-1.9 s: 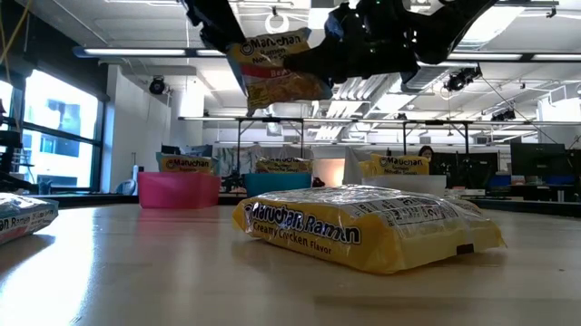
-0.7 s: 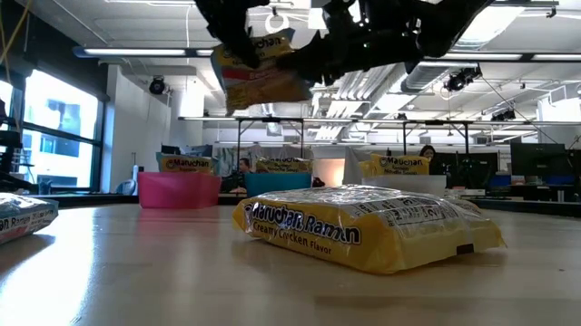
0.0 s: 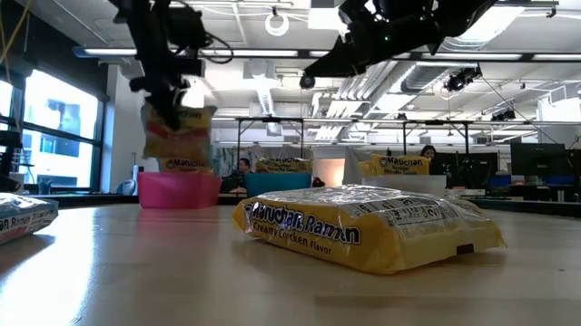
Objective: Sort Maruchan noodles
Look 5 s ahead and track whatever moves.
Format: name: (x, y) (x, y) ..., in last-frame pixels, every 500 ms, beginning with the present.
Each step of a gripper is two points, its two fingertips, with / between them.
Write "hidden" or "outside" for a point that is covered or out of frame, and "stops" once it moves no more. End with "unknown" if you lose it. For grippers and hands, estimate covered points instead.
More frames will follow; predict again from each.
beef ramen packet with light blue edges: (178, 133) (183, 156) (191, 167) (192, 171) (192, 174) stops
robot's left gripper: (180, 126)/(178, 127) (185, 148)/(182, 150) (192, 159)/(190, 161) (199, 156)/(198, 157) (202, 168)/(201, 169) (196, 175)/(193, 177) (193, 159)/(190, 163) (196, 132)/(195, 135) (219, 101)/(219, 101) (227, 108)/(227, 108) (234, 118)/(234, 118)
robot's right gripper: (305, 73)/(306, 74) (305, 72)/(305, 72) (305, 72)/(305, 72) (305, 71)/(305, 71) (305, 71)/(305, 71) (305, 71)/(305, 71) (305, 71)/(305, 71) (305, 72)/(305, 72) (310, 88)/(310, 88) (323, 112)/(323, 112) (405, 171)/(405, 171)

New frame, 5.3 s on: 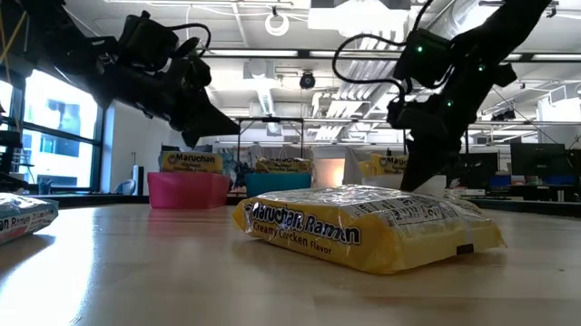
ramen packet with green edges: hidden hidden hidden hidden hidden (283, 204) (289, 203) (291, 180) (285, 141) (285, 126) (286, 114)
robot's left gripper: (240, 130)/(240, 130) (246, 126)/(246, 126) (248, 140)/(248, 140) (248, 143)/(248, 142) (257, 145)/(258, 139) (278, 201)/(285, 186) (296, 207)/(298, 201) (300, 162)/(300, 162) (285, 99)/(285, 99) (282, 90)/(282, 90) (245, 68)/(245, 64)
robot's right gripper: (404, 192)/(404, 192) (356, 167)/(356, 167) (410, 171)/(429, 181) (376, 198)/(398, 206) (316, 189)/(317, 193) (309, 184)/(309, 188) (319, 177)/(320, 181) (334, 150)/(339, 166) (281, 117)/(290, 140) (275, 120)/(281, 136) (277, 101)/(280, 107)

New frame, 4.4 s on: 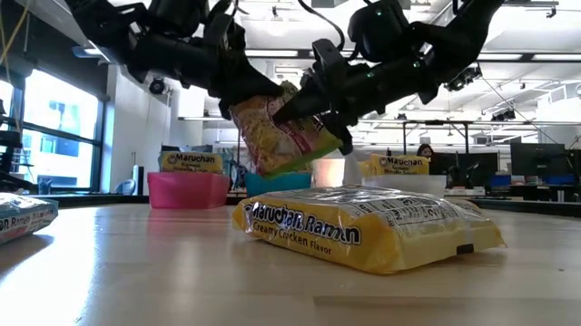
ramen packet with green edges: (285, 130) (285, 109) (288, 137) (282, 151) (276, 156) (278, 171) (281, 174) (282, 178) stops
robot's left gripper: (283, 93)/(283, 93) (254, 71)/(254, 68) (221, 74)/(221, 72) (214, 82)/(214, 82) (214, 84)/(214, 84) (214, 85)/(214, 85) (214, 86)/(214, 86) (214, 88)/(214, 88) (213, 98)/(213, 98) (209, 110)/(209, 110) (229, 133)/(228, 131)
robot's right gripper: (275, 121)/(282, 139) (278, 106)/(280, 112) (292, 122)/(291, 123) (281, 156)/(280, 156) (279, 154)/(280, 155) (278, 174)/(278, 174) (285, 182)/(286, 180) (281, 160)/(283, 160) (292, 120)/(293, 120) (292, 124)/(292, 124) (333, 127)/(333, 127)

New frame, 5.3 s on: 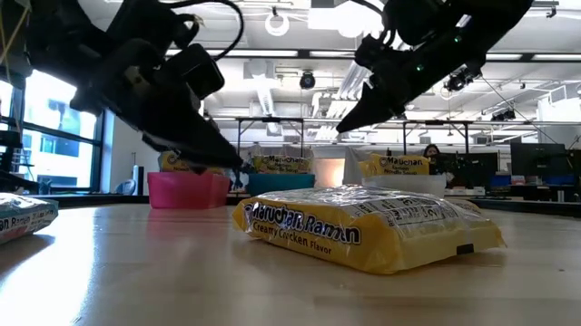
yellow creamy chicken ramen packet: (366, 227) (366, 227) (394, 224) (392, 191) (374, 165) (355, 139) (357, 129) (354, 118) (363, 106) (393, 118) (405, 151)
robot's left gripper: (239, 165)/(232, 156) (258, 229)/(242, 222) (287, 223)/(284, 223) (316, 134)/(316, 134) (340, 85)/(340, 85) (342, 78)/(342, 78) (343, 67)/(343, 67) (336, 52)/(336, 49) (282, 66)/(281, 55) (267, 92)/(267, 87) (267, 93)/(267, 90)
robot's right gripper: (337, 130)/(337, 130) (334, 125)/(334, 125) (335, 124)/(335, 124) (370, 114)/(367, 115) (381, 57)/(382, 77) (364, 95)/(367, 106) (343, 105)/(350, 115) (345, 106)/(347, 110) (353, 104)/(353, 107) (395, 113)/(391, 113) (404, 146)/(400, 146)

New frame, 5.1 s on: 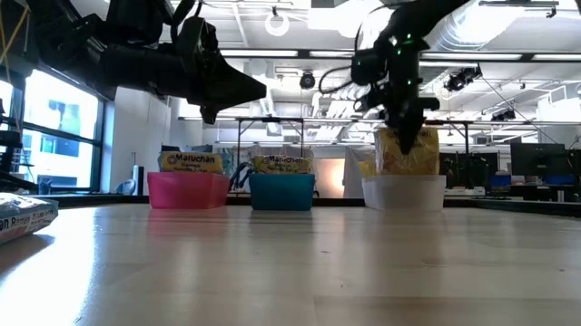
yellow creamy chicken ramen packet: (407, 158) (402, 175) (403, 177) stops
beef ramen packet with light blue edges: (9, 217) (9, 217) (9, 217) (9, 217) (9, 217) (9, 217) (16, 216) (36, 211) (48, 208) stops
robot's left gripper: (267, 93)/(267, 90) (266, 94)/(266, 92) (266, 95)/(266, 93) (266, 98)/(266, 95) (247, 120)/(246, 117) (88, 163)/(81, 155) outside (61, 167)/(59, 167) (72, 200)/(51, 207) (57, 196)/(56, 197) (68, 175)/(52, 176)
robot's right gripper: (404, 153)/(400, 153) (396, 172)/(392, 172) (397, 178)/(391, 177) (397, 145)/(392, 142) (384, 126)/(384, 125) (374, 140)/(374, 140) stops

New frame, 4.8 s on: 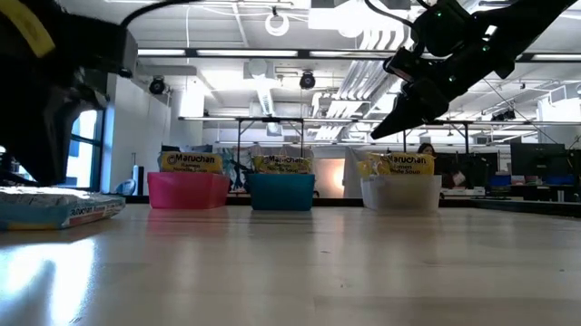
beef ramen packet with light blue edges: (49, 208) (49, 208) (51, 208) (49, 197) (57, 166) (77, 158) (103, 154) (123, 149) (142, 143) (161, 135) (180, 137)
robot's left gripper: (56, 185)/(52, 186) (76, 207)/(32, 222) (44, 234)/(36, 236) (48, 189)/(48, 189) (115, 103)/(115, 103) (141, 99)/(141, 99) (177, 88)/(177, 88) (191, 76)/(191, 76) (196, 71)/(196, 71) (196, 48)/(196, 48) (165, 97)/(166, 89)
robot's right gripper: (372, 137)/(372, 137) (372, 137)/(372, 137) (372, 136)/(372, 136) (371, 134)/(371, 134) (348, 127)/(345, 128) (258, 146)/(251, 156) (186, 137)/(184, 147) (161, 127)/(157, 133) (169, 108)/(156, 119) (181, 137)/(172, 147) (214, 140)/(209, 147)

